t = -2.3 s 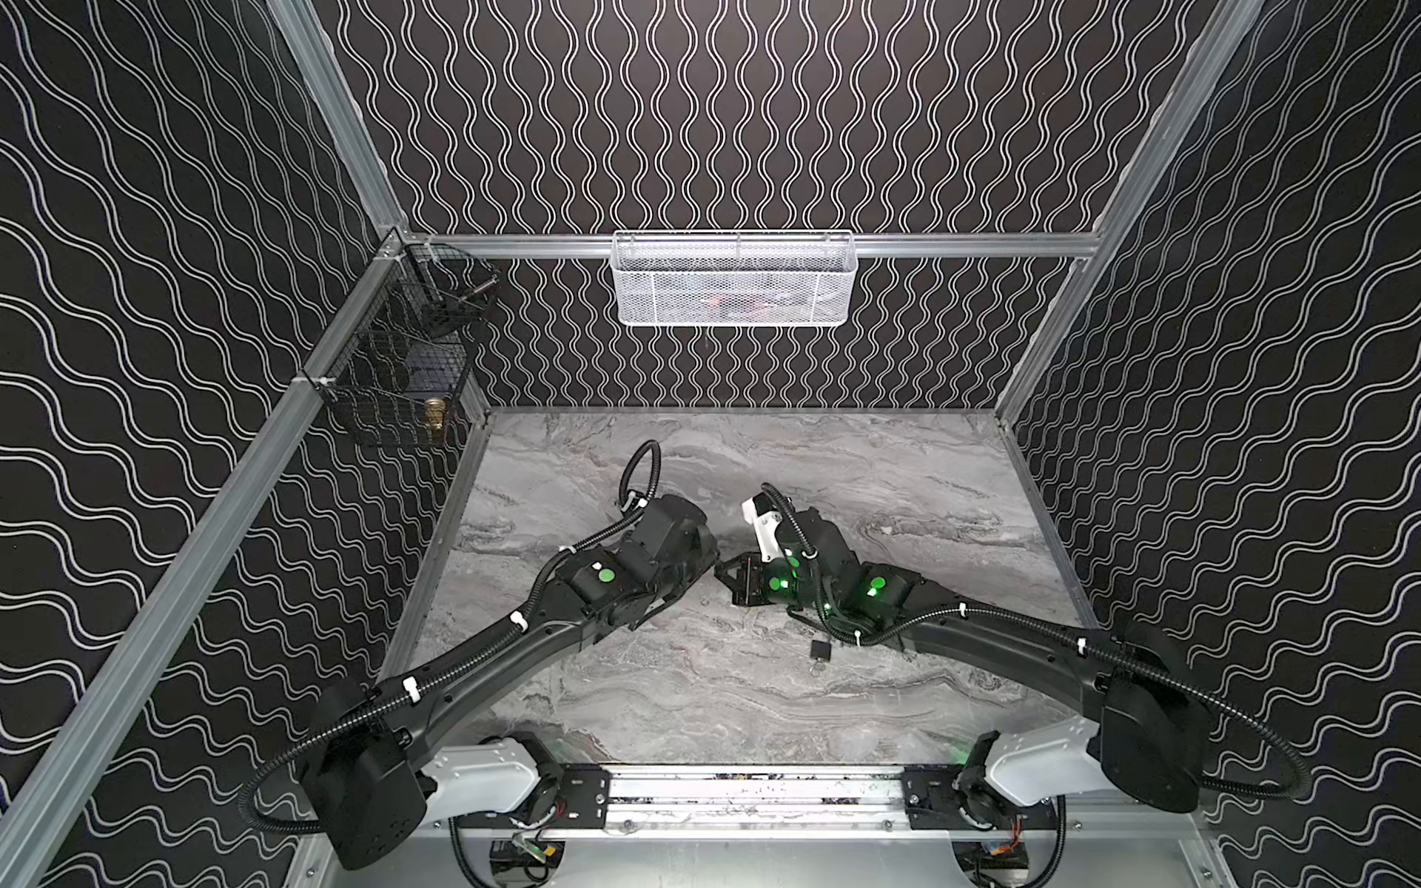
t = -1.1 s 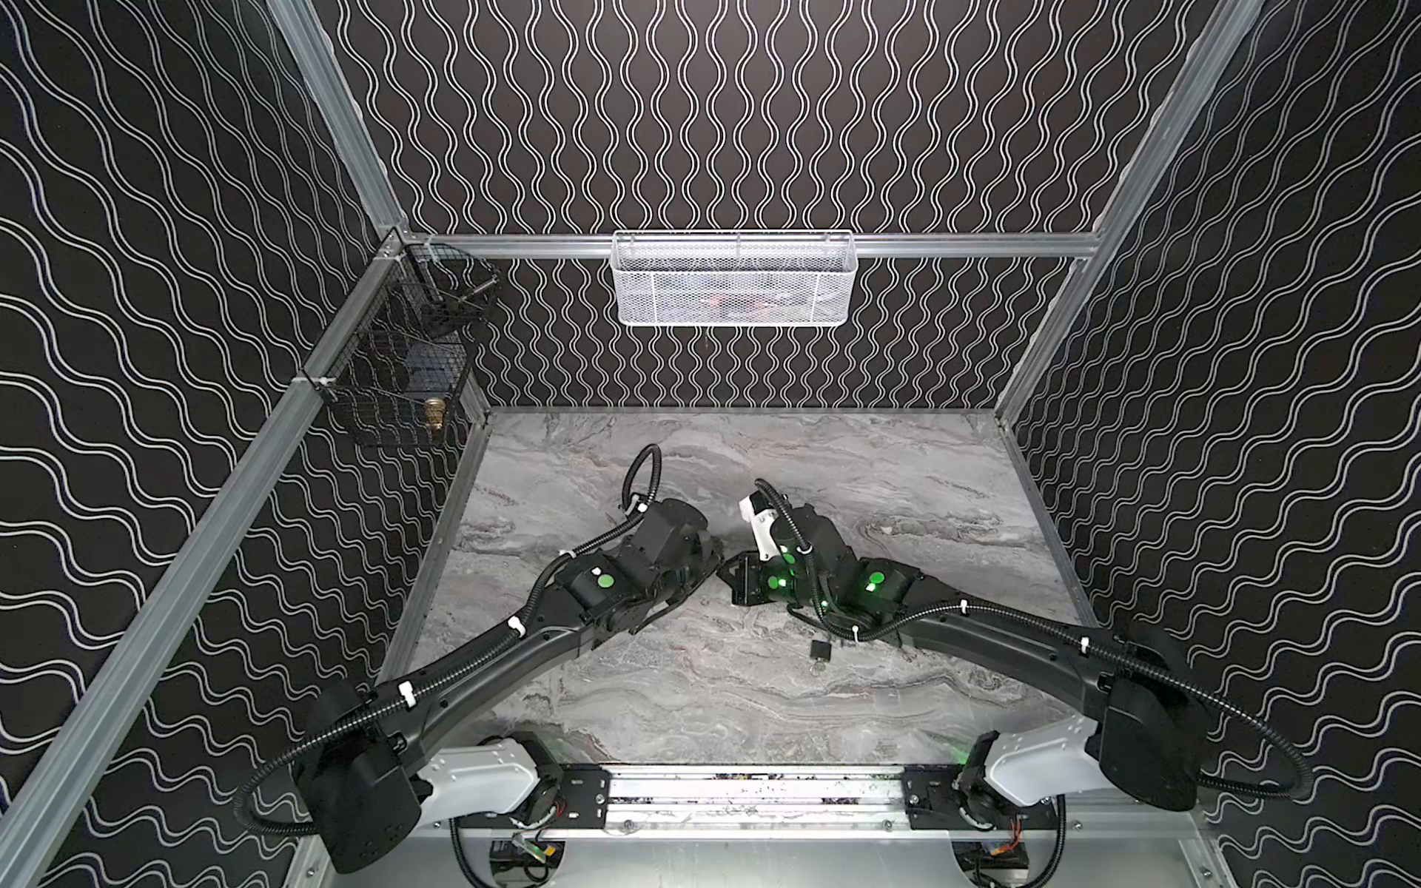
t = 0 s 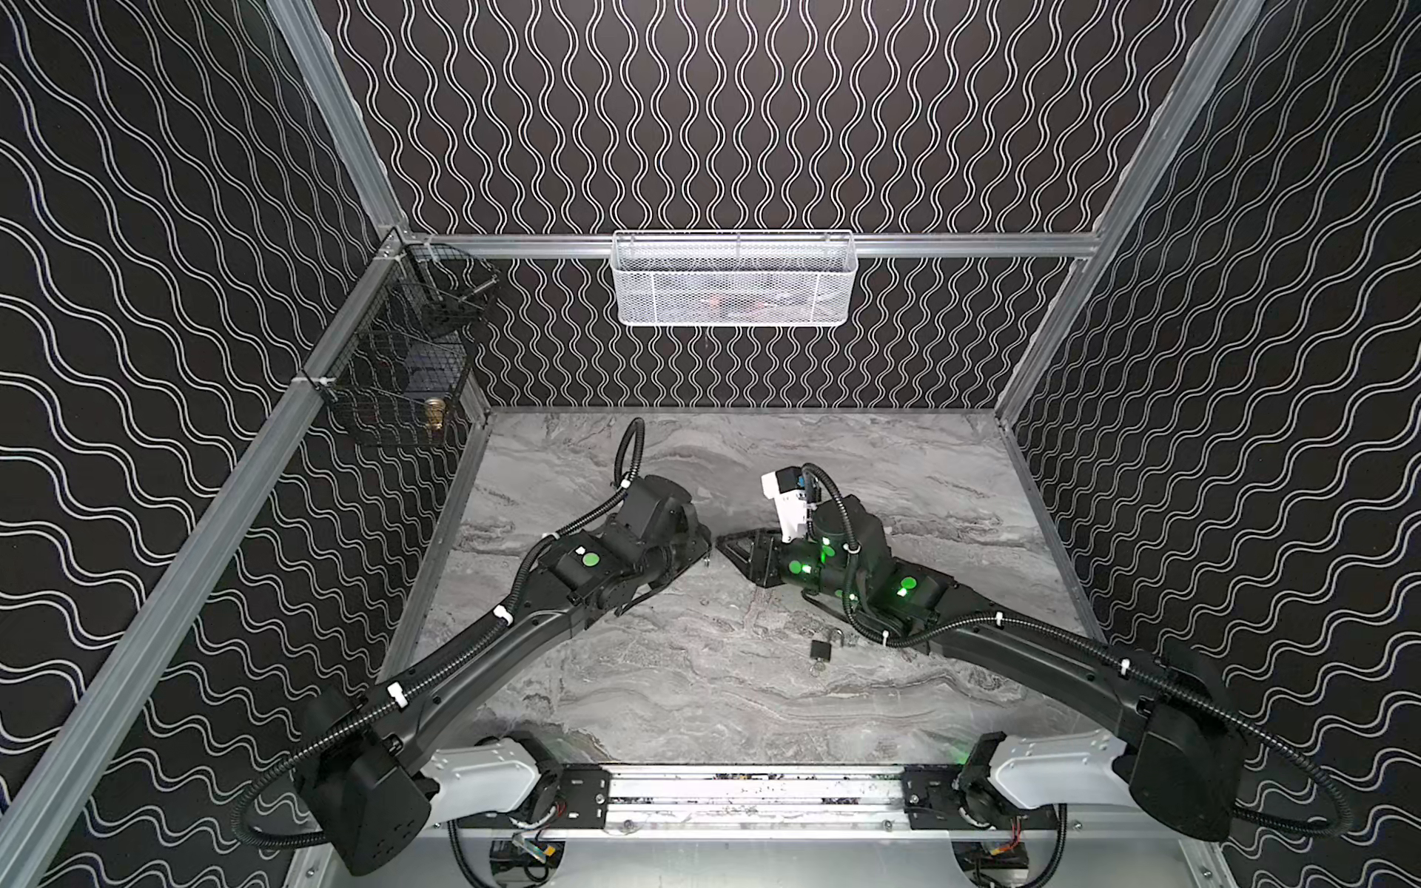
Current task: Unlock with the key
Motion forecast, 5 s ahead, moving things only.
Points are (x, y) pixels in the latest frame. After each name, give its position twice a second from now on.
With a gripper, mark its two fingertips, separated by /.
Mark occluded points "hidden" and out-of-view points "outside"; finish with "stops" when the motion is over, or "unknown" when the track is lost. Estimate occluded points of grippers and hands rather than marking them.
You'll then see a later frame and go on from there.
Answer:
small black padlock: (708, 548) (706, 548) hidden hidden hidden hidden hidden hidden hidden (704, 522) (710, 513)
left gripper: (704, 551)/(708, 542) (702, 553)/(706, 544) (702, 553)/(706, 544) (702, 552)/(706, 543) (702, 551)/(706, 542) (701, 551)/(705, 542) (701, 549)/(705, 540) (705, 543)/(705, 535) (708, 538)/(704, 529) (713, 533)/(704, 524) (719, 523)/(708, 515)

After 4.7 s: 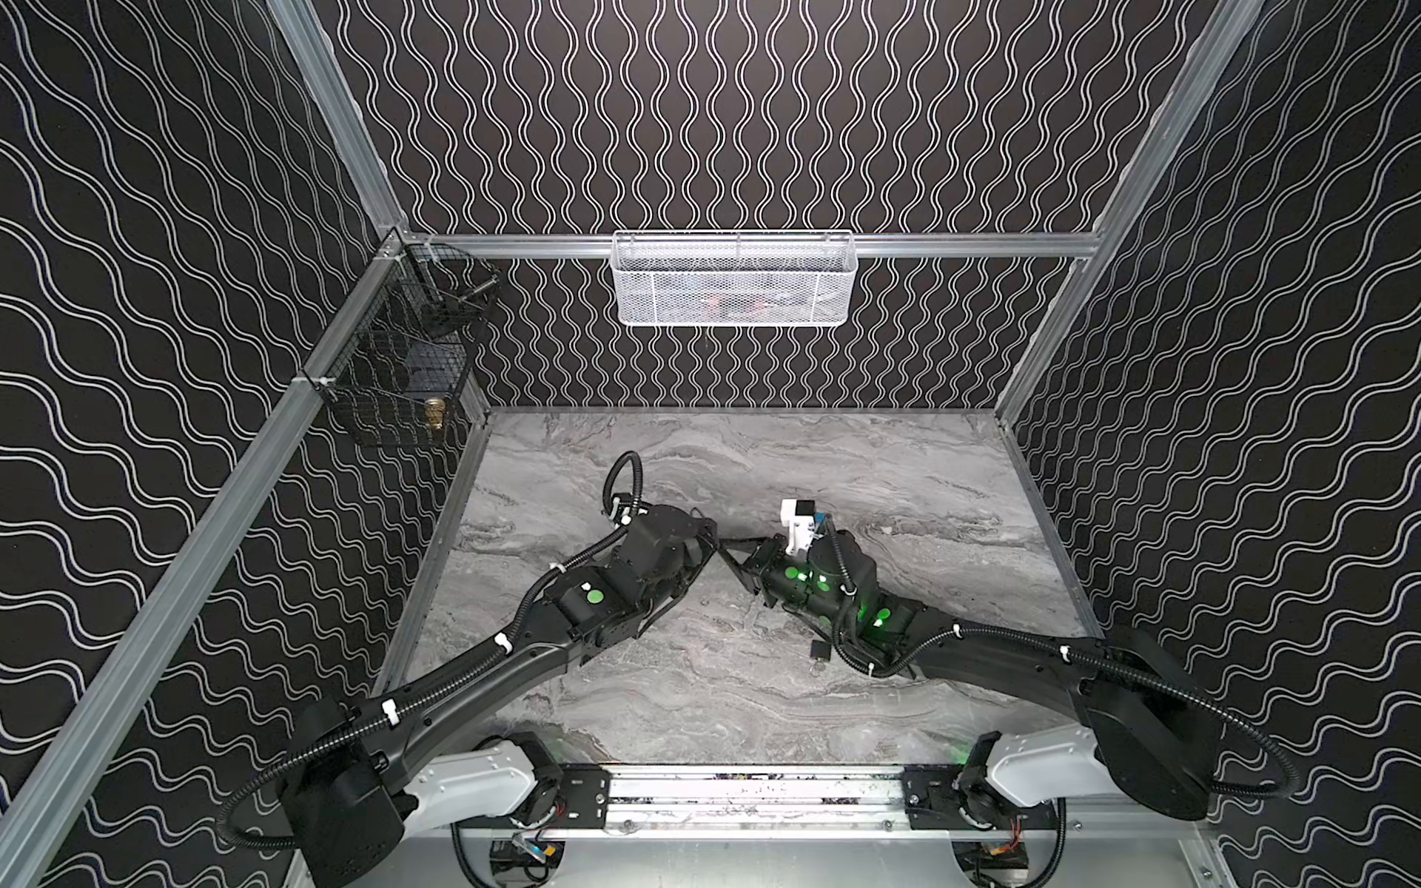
small black padlock: (704, 519) (715, 508) (684, 533) (691, 570) (702, 568) (704, 568) (707, 568) (713, 568) (713, 565) (706, 553) hidden
left gripper: (713, 531)/(704, 522) (724, 517)/(710, 511) (693, 542)/(677, 537) (695, 579)/(682, 572) (708, 575)/(695, 566) (708, 575)/(695, 566) (706, 577)/(695, 566) (711, 575)/(700, 566) (711, 571)/(700, 563) (704, 573)/(693, 564) (706, 639)/(696, 629)
right gripper: (715, 546)/(717, 539) (726, 539)/(728, 533) (744, 522)/(746, 517) (731, 529)/(733, 524) (699, 542)/(699, 535) (706, 550)/(701, 543) (729, 559)/(723, 551) (735, 560)/(730, 553) (730, 568)/(727, 562) (766, 561)/(760, 551) (803, 575)/(796, 556)

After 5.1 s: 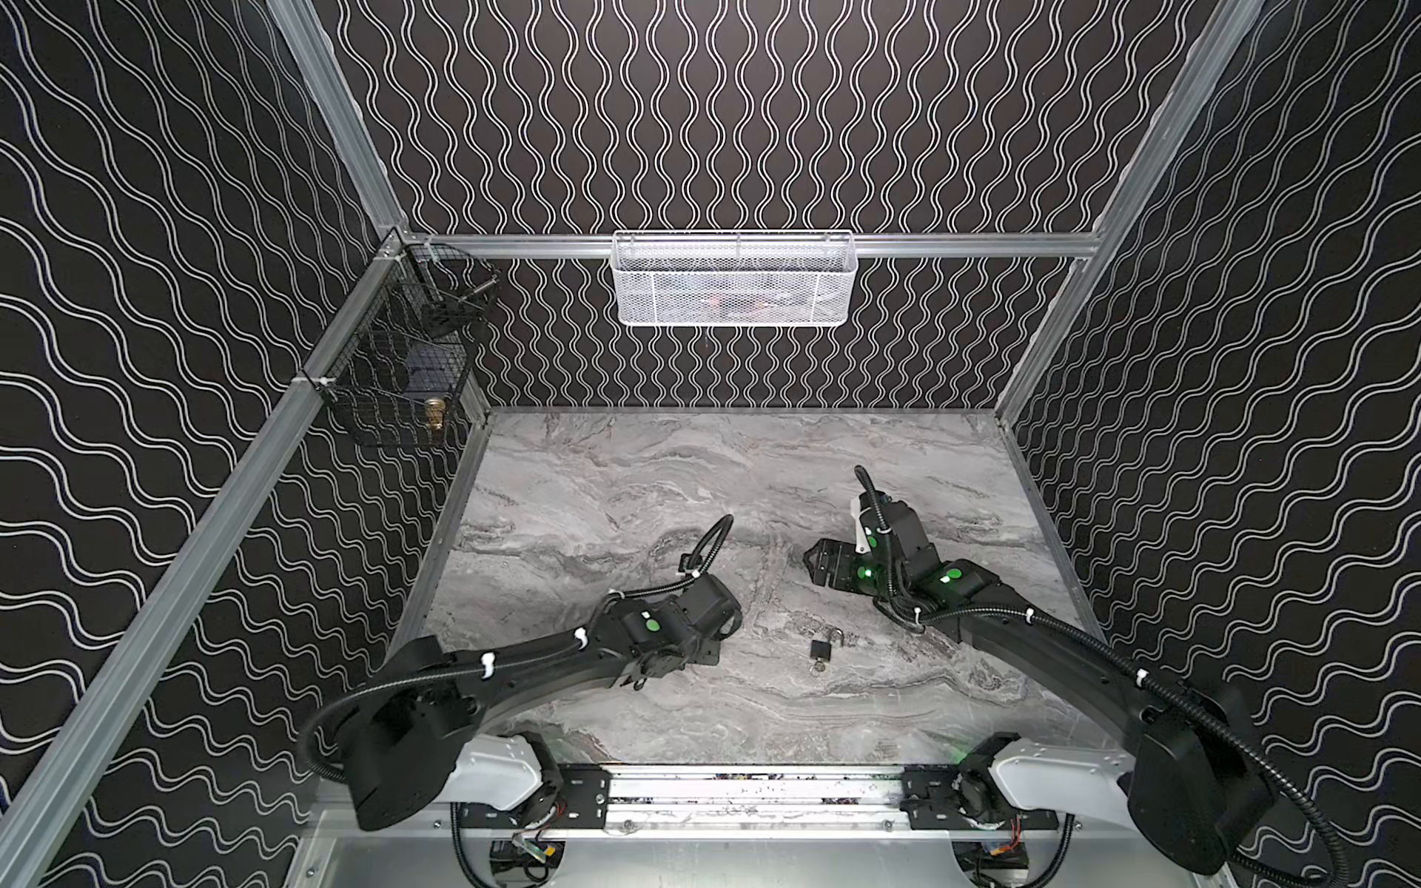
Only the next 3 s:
left gripper: (706, 653)/(697, 642) (697, 657)/(690, 642) (695, 659)/(690, 639) (672, 637)/(653, 616) (579, 543)/(550, 539) (604, 564)/(575, 555) (604, 537)/(577, 531)
right gripper: (810, 577)/(804, 557) (819, 573)/(810, 553) (828, 573)/(819, 553) (858, 556)/(852, 533) (931, 552)/(943, 527) (913, 574)/(926, 539) (913, 564)/(924, 528)

